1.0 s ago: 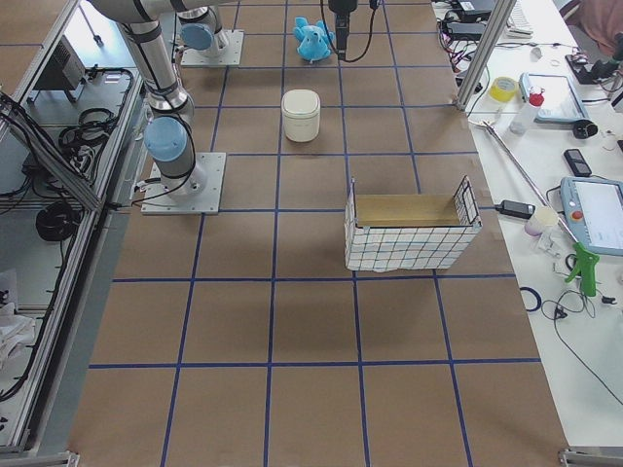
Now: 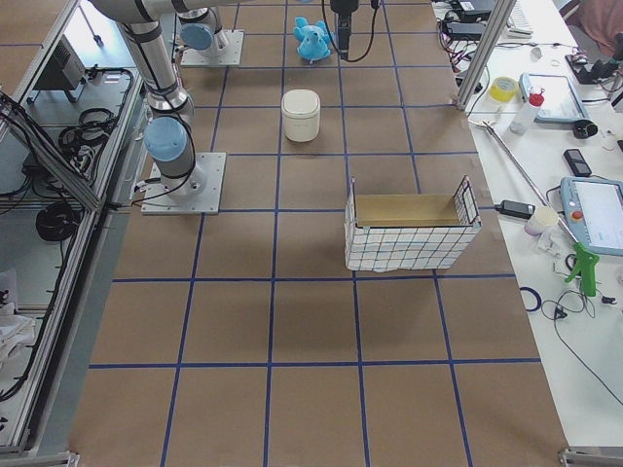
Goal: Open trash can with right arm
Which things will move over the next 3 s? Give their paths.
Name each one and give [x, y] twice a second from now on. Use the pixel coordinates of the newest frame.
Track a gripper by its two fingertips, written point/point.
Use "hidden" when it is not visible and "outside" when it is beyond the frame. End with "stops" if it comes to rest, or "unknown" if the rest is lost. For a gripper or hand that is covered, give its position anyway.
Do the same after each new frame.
black robot gripper: [343, 59]/[345, 59] [330, 67]/[332, 67] [317, 77]/[319, 77] [304, 105]/[306, 105] [309, 90]/[311, 90] [315, 73]/[317, 73] [321, 56]/[323, 56]

